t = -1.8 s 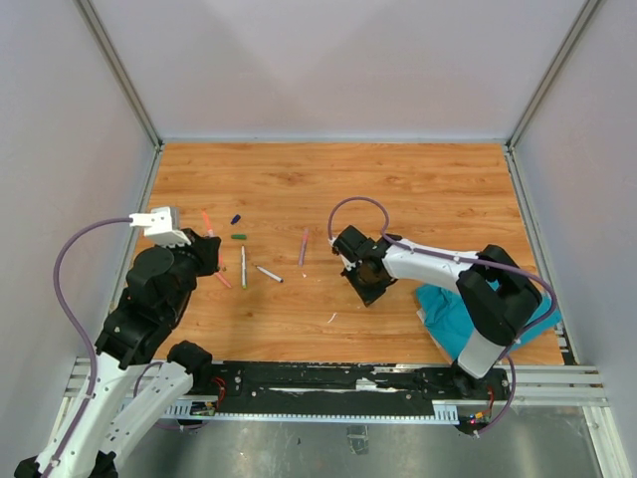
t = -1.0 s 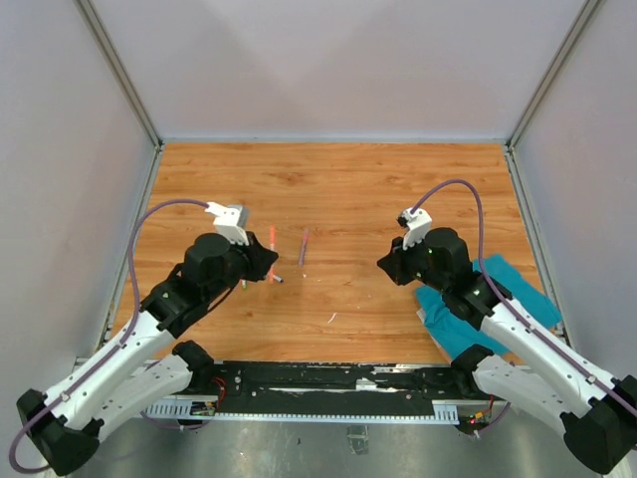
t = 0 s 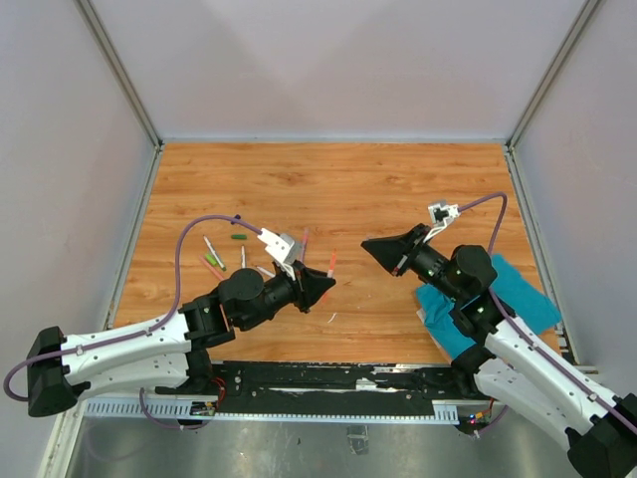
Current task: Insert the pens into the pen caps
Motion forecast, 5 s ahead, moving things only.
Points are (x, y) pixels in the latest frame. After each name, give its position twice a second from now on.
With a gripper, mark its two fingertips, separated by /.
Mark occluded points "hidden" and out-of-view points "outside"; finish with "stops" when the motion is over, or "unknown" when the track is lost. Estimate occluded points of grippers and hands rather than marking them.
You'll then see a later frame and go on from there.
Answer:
translucent pen cap: (368, 239) (363, 235) (358, 226) (345, 233) (342, 235) (341, 237) (340, 240) (338, 242) (336, 248) stops
robot's right gripper: (364, 241)/(366, 240) (361, 236)/(362, 235) (356, 226)/(357, 225) (343, 234)/(343, 233) (341, 237)/(341, 236) (339, 239)/(340, 238) (337, 242)/(338, 241) (336, 244)/(337, 243) (334, 250)/(334, 249) (332, 256)/(333, 253) (343, 266)/(350, 252)

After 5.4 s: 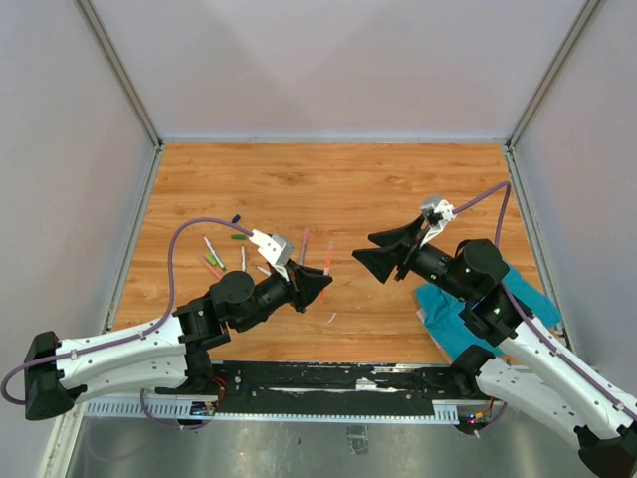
orange highlighter pen: (326, 274) (327, 274) (327, 276) (327, 278) (325, 282) (324, 290) (324, 296) (332, 286) (335, 281) stops
translucent pen cap: (330, 248) (330, 249) (330, 250) (330, 252) (329, 255) (327, 265) (329, 272) (335, 262) (337, 257) stops
robot's left gripper: (330, 275)/(331, 276) (330, 275)/(332, 276) (331, 277)/(333, 278) (331, 277)/(333, 278) (329, 282)/(331, 283) (327, 289)/(328, 290) (326, 298)/(327, 300) (338, 286)/(339, 287) (339, 282)/(341, 283) stops
robot's right gripper: (354, 250)/(368, 235) (332, 248)/(343, 237) (325, 248)/(329, 243) (325, 246)/(326, 245) (325, 254)/(326, 253) (322, 265)/(323, 264) (323, 276)/(324, 275) (331, 261)/(336, 256) (349, 265)/(358, 254) (332, 272)/(338, 264) (331, 272)/(335, 268)

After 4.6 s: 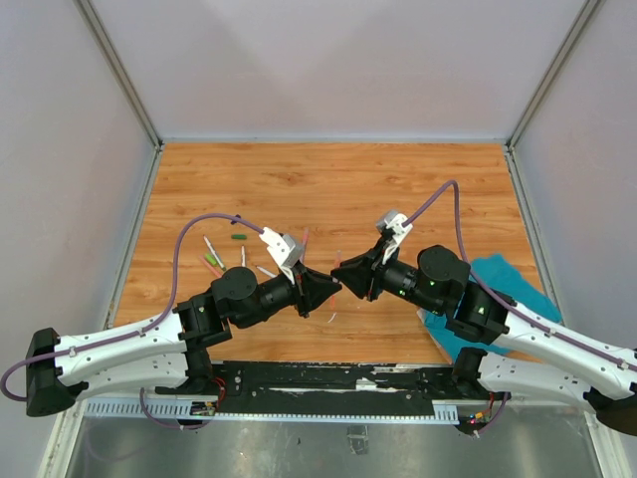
orange highlighter pen: (335, 281) (335, 279) (342, 273) (359, 265) (354, 275) (341, 296) (334, 294) (333, 292) (332, 291) (330, 289) (315, 278)
translucent pen cap: (337, 257) (338, 255) (345, 251) (357, 251) (353, 264) (353, 274) (352, 267) (351, 265) (350, 265) (348, 264) (330, 253)
robot's left gripper: (339, 281)/(341, 283) (338, 279)/(340, 281) (331, 272)/(339, 281) (313, 260)/(332, 272) (297, 249)/(318, 257) (295, 243)/(317, 252) (322, 250)/(339, 261) (334, 266)/(345, 276) (345, 283)/(347, 284) (342, 281)/(343, 283) (325, 263)/(326, 264)
robot's right gripper: (332, 270)/(337, 265) (332, 271)/(333, 269) (341, 265)/(343, 264) (358, 256)/(360, 254) (340, 285)/(341, 282) (327, 309)/(326, 307) (324, 301)/(323, 300) (325, 299)/(324, 298) (325, 298)/(324, 298) (329, 299)/(322, 297) (332, 298)/(324, 293)

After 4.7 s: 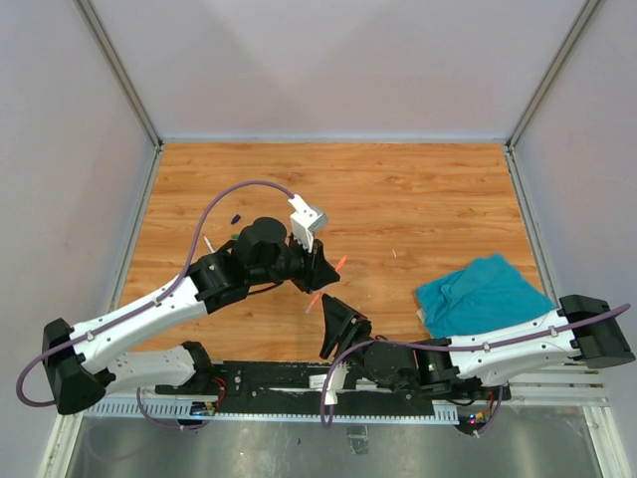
orange highlighter pen: (325, 285) (310, 275) (295, 264) (265, 254) (232, 245) (225, 247) (219, 250) (218, 239) (217, 225) (240, 228) (268, 236)
translucent pen cap: (342, 261) (324, 249) (306, 236) (271, 227) (232, 219) (223, 221) (215, 224) (215, 213) (217, 200) (239, 201) (265, 207)
robot's left gripper: (337, 275)/(339, 276) (319, 261)/(321, 262) (303, 251)/(305, 252) (272, 238)/(274, 238) (236, 234)/(238, 234) (224, 240)/(226, 240) (218, 239)/(220, 239) (231, 230)/(233, 230) (229, 212)/(231, 212) (233, 216)/(236, 216) (275, 224)/(276, 224)
robot's right gripper: (330, 300)/(321, 296) (335, 296)/(330, 287) (351, 276)/(362, 258) (365, 259)/(383, 247) (346, 276)/(364, 267) (343, 277)/(361, 268) (340, 276)/(357, 266) (336, 272)/(350, 263) (305, 248)/(313, 243) (296, 249)/(307, 241) (296, 247)/(303, 235)

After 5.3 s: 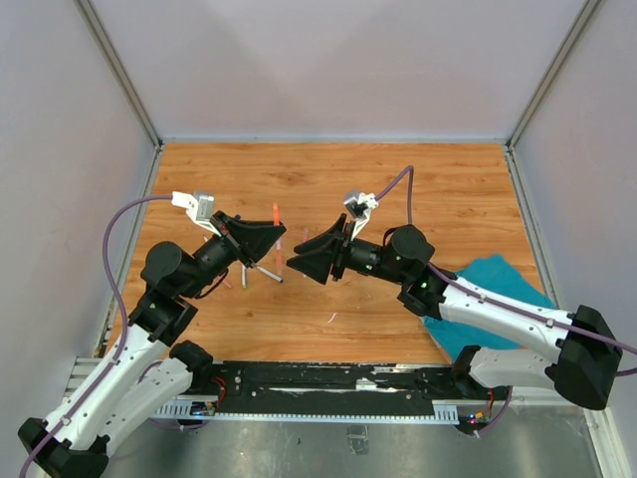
orange highlighter pen: (278, 240) (279, 241) (281, 241) (301, 240) (346, 238) (387, 236) (389, 242) (384, 248) stops
translucent pen cap: (276, 208) (277, 209) (279, 210) (300, 210) (346, 211) (388, 213) (388, 219) (383, 226) stops
robot's left gripper: (283, 225)/(284, 226) (284, 226)/(285, 227) (283, 227)/(285, 228) (269, 225)/(282, 231) (266, 234)/(286, 235) (246, 235)/(267, 229) (226, 235)/(246, 225) (210, 249)/(227, 235) (203, 250)/(222, 234) (199, 243)/(219, 228) (202, 246)/(222, 232)
robot's right gripper: (288, 260)/(293, 248) (278, 253)/(282, 245) (270, 249)/(271, 247) (294, 243)/(295, 241) (346, 238)/(349, 237) (385, 238)/(387, 237) (387, 247)/(389, 246) (382, 253)/(384, 252) (381, 256)/(384, 255) stops

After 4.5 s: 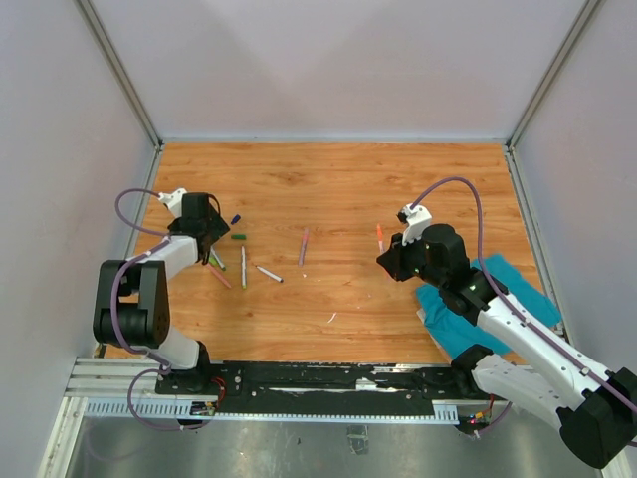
white pen with green end: (214, 253) (217, 252) (220, 250) (223, 249) (229, 246) stops
robot's left gripper: (199, 242)/(219, 227) (203, 247)/(223, 232) (207, 245)/(225, 232) (214, 240)/(231, 229) (203, 231)/(218, 221) (204, 245)/(213, 239) (206, 246)/(212, 242) (207, 248)/(212, 245) (210, 245)/(212, 244) (246, 236)/(248, 235) (303, 275)/(305, 275)

